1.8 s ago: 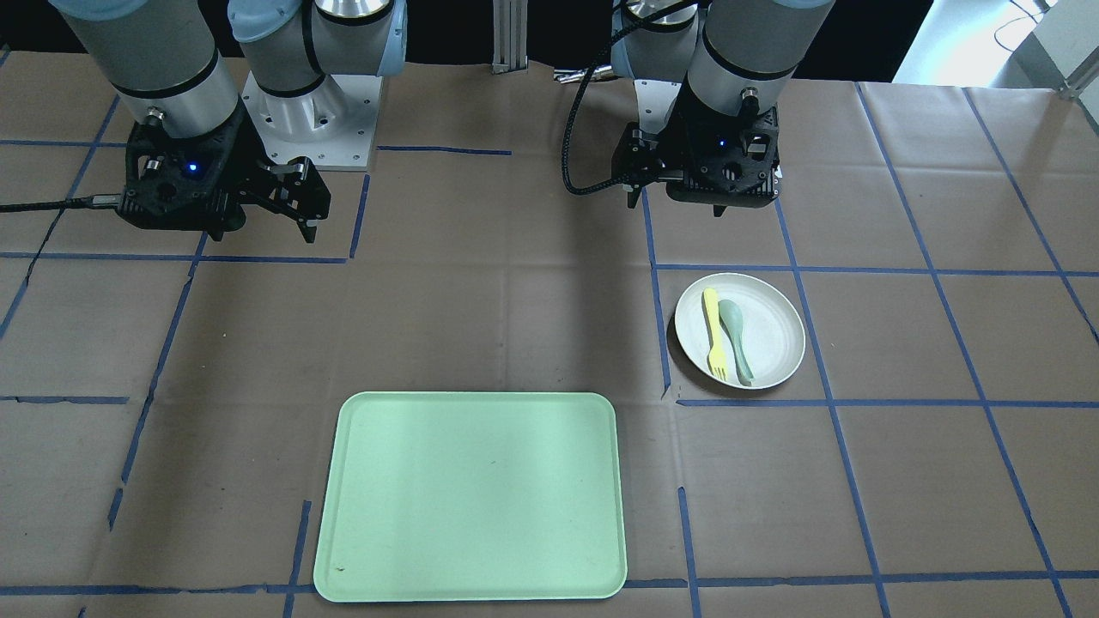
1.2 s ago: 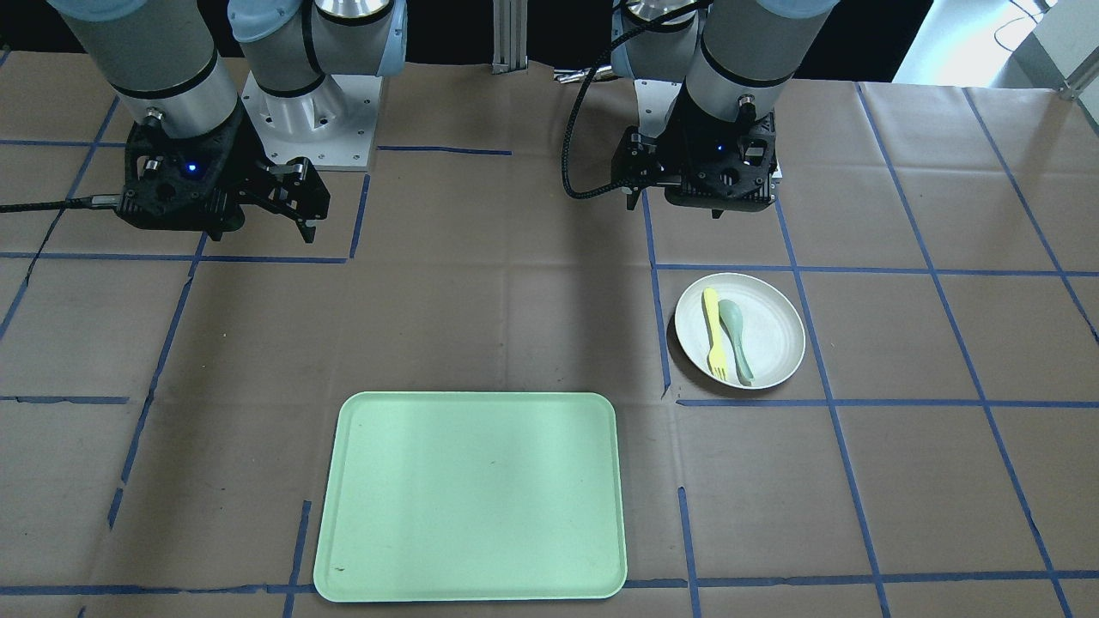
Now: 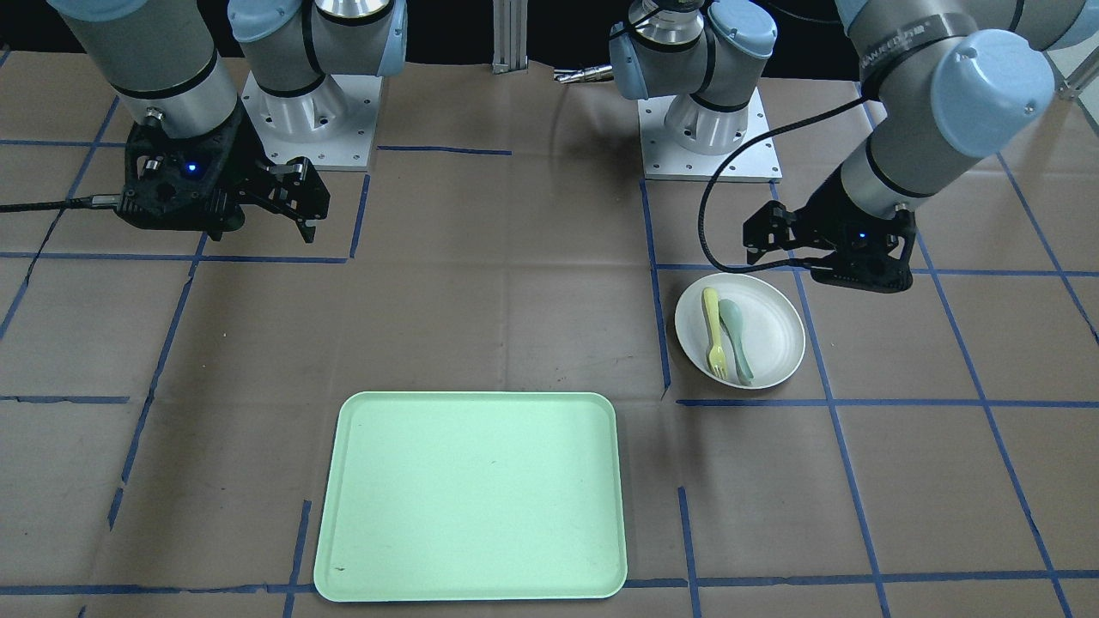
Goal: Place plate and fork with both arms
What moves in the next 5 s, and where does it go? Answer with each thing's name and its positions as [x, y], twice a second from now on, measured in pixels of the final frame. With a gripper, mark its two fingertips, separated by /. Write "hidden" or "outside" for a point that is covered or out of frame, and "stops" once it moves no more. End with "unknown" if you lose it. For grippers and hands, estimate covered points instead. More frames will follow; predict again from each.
white round plate: [740, 330] [740, 330] [740, 330] [740, 330] [740, 330] [740, 330] [737, 332] [729, 336] [690, 345] [621, 358] [576, 399]
yellow plastic fork: [714, 333] [714, 333] [714, 333] [714, 333] [714, 333] [714, 333] [711, 335] [703, 339] [664, 349] [595, 363] [551, 404]
grey-green plastic spoon: [735, 340] [735, 340] [735, 340] [735, 340] [735, 340] [735, 340] [732, 341] [725, 345] [687, 354] [619, 368] [575, 409]
robot's left gripper: [817, 269]/[750, 258] [851, 302]/[791, 294] [835, 320]/[784, 314] [821, 323]/[778, 319] [810, 324]/[774, 320] [801, 325]/[772, 322] [793, 325]/[772, 323] [784, 325]/[780, 325] [759, 334]/[756, 333] [680, 346]/[677, 346] [595, 420]/[591, 419]

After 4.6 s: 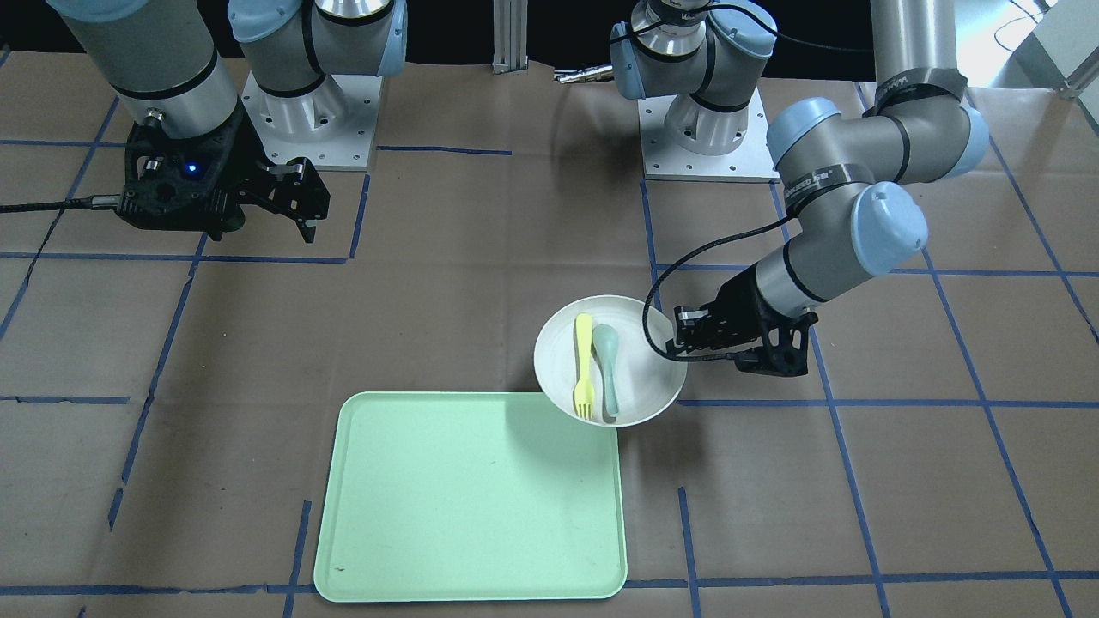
white round plate: [610, 360] [570, 407] [530, 454] [490, 500] stops
yellow plastic fork: [584, 366] [544, 411] [505, 457] [466, 502] stops
grey-green plastic spoon: [608, 371] [569, 416] [529, 462] [490, 507] stops
robot's left gripper: [667, 354]/[664, 353] [582, 434]/[578, 433] [559, 474]/[556, 474] [558, 482]/[555, 482] [559, 484]/[556, 484] [560, 478]/[556, 478] [598, 457]/[551, 461] [677, 375]/[606, 377] [743, 259]/[665, 255] [748, 210]/[671, 201] [748, 200]/[671, 190]
robot's right gripper: [309, 237]/[224, 234] [309, 237]/[224, 234] [309, 237]/[224, 234] [309, 237]/[224, 234] [309, 238]/[225, 235] [310, 238]/[225, 235] [310, 238]/[225, 235] [310, 238]/[226, 235] [311, 238]/[226, 235] [310, 239]/[225, 236] [344, 281]/[257, 279]

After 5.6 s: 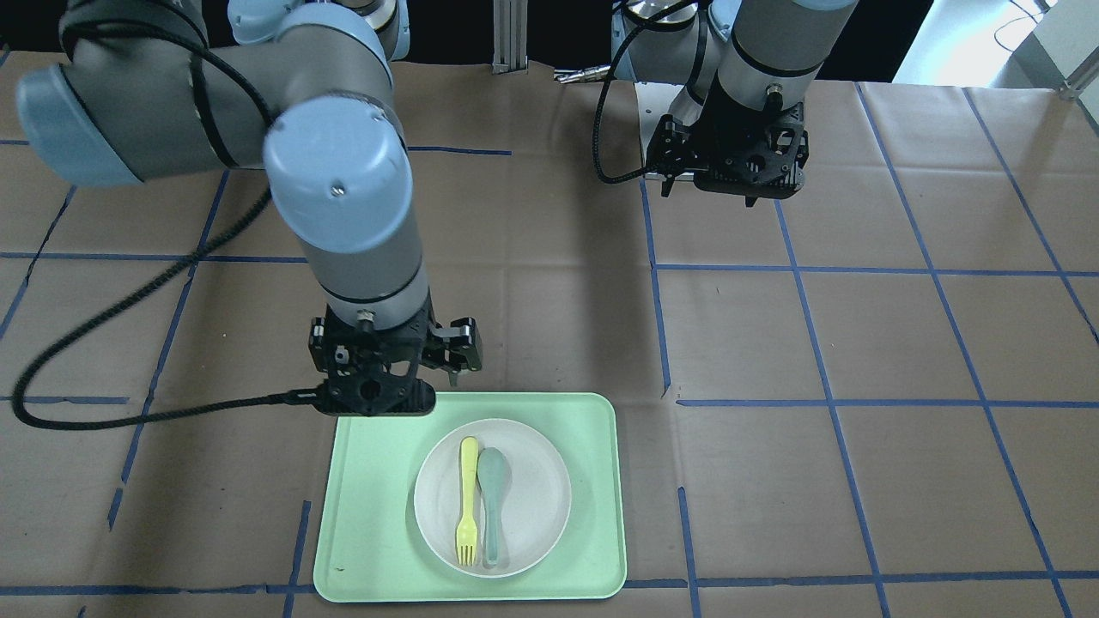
robot's left gripper: [744, 200]/[669, 191] [744, 200]/[669, 191] [743, 199]/[668, 190] [738, 199]/[663, 189] [734, 199]/[659, 188] [734, 200]/[660, 189] [739, 217]/[662, 207] [742, 220]/[664, 210] [762, 225]/[684, 217] [782, 234]/[704, 230] [781, 243]/[702, 241]
robot's right gripper: [457, 385]/[373, 384] [486, 431]/[415, 431] [481, 463]/[438, 462] [481, 475]/[442, 474] [481, 485]/[443, 484] [479, 490]/[441, 489] [480, 490]/[442, 489] [476, 491]/[439, 490] [471, 495]/[435, 494] [468, 497]/[441, 496] [465, 496]/[447, 496]

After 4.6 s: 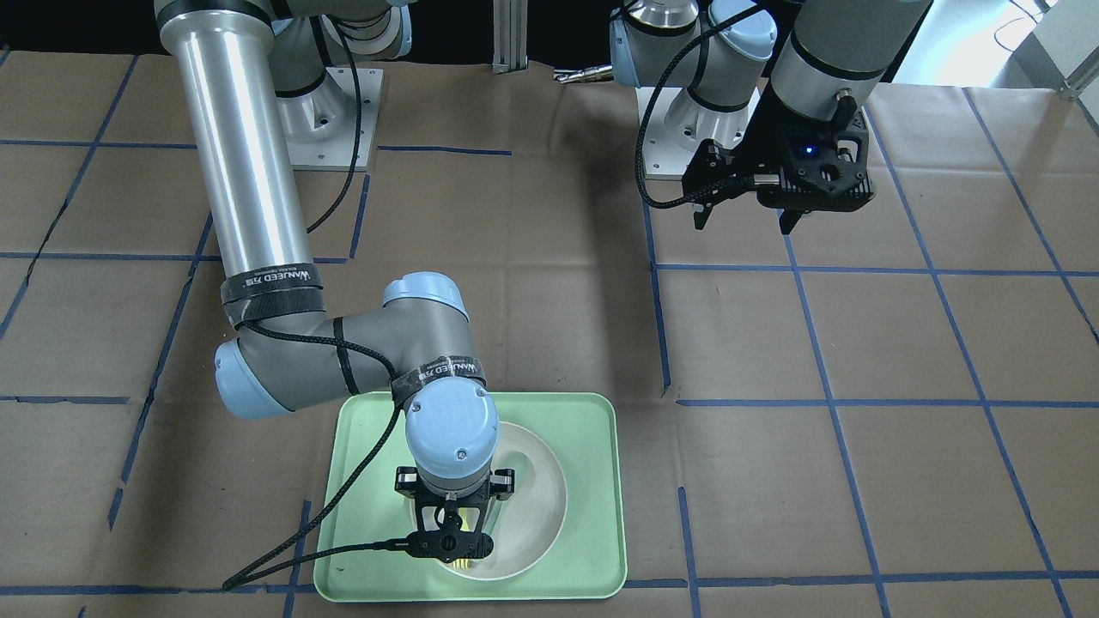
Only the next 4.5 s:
yellow plastic fork: [465, 505] [460, 505] [453, 505] [420, 507] [386, 509] [362, 510] stops
robot's right gripper: [468, 497]/[442, 496] [462, 496]/[450, 496] [459, 498]/[453, 498] [452, 488]/[446, 487] [397, 494]/[391, 494] [367, 498]/[361, 498] [376, 499]/[353, 500] [385, 491]/[312, 494] [328, 417]/[241, 423] [305, 285]/[215, 288]

